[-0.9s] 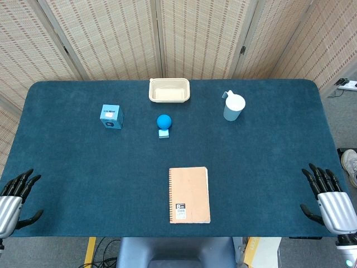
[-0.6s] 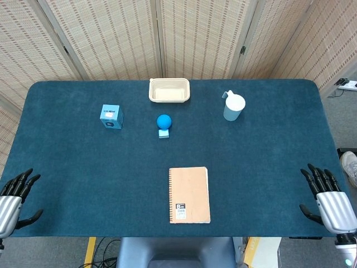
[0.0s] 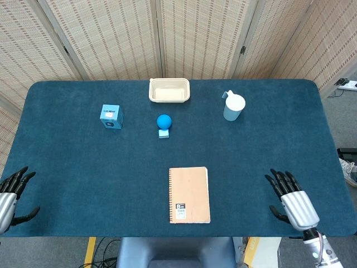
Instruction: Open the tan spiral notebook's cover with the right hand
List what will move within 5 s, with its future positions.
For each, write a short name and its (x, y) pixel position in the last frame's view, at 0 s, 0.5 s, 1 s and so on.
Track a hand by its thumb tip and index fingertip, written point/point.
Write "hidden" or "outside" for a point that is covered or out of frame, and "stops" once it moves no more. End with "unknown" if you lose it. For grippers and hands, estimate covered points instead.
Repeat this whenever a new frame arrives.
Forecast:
tan spiral notebook: (190, 195) (190, 195) (190, 195) (189, 195) (188, 195) (184, 194) (172, 191) (166, 189) (156, 188) (148, 189) (148, 189)
left robot hand: (40, 207)/(36, 173) (36, 205)/(30, 169) (31, 202)/(22, 168) (21, 199)/(9, 165) (11, 199)/(0, 165) (9, 198)/(0, 164) outside outside outside outside outside
right robot hand: (270, 206)/(265, 175) (241, 208)/(230, 182) (223, 204)/(211, 178) (215, 200)/(204, 174) (208, 200)/(196, 175) (205, 199)/(194, 173) (188, 195)/(176, 170) (164, 193)/(146, 166) (142, 189)/(121, 162) (132, 183)/(113, 159) (159, 181)/(141, 156)

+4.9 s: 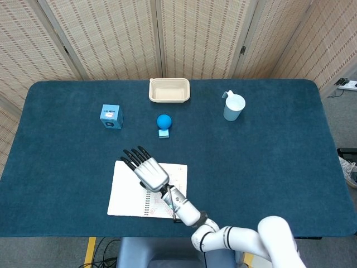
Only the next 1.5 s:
right robot hand: (140, 182)/(120, 158) (233, 179)/(222, 147) (265, 188)/(263, 155) (291, 195)/(295, 160)

